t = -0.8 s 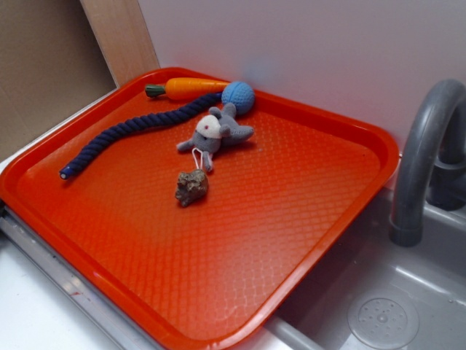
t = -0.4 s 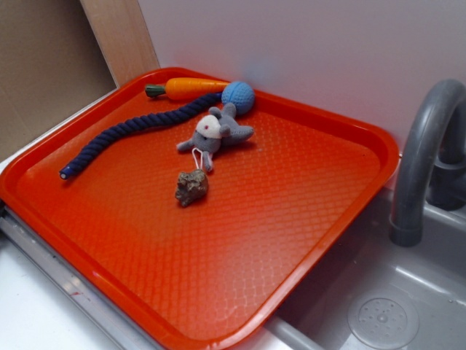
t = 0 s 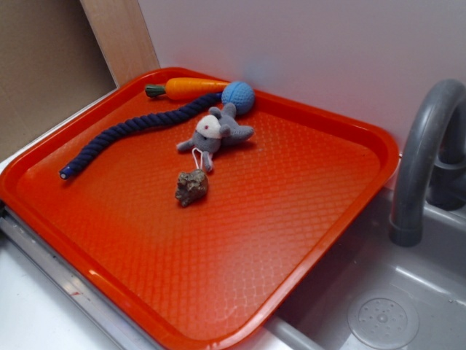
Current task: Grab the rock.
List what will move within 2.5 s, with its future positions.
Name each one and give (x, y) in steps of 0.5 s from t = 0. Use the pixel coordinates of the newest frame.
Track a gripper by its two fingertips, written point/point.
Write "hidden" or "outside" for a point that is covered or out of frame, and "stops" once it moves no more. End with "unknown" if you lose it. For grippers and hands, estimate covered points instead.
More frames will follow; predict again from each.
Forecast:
brown rock: (191, 187) (191, 187) (191, 187) (193, 190) (173, 175) (152, 160)
robot's right gripper: outside (85, 33)/(125, 36) (167, 95)/(207, 107) (186, 173)/(218, 194) (197, 186)/(223, 207) (153, 124)/(172, 138)

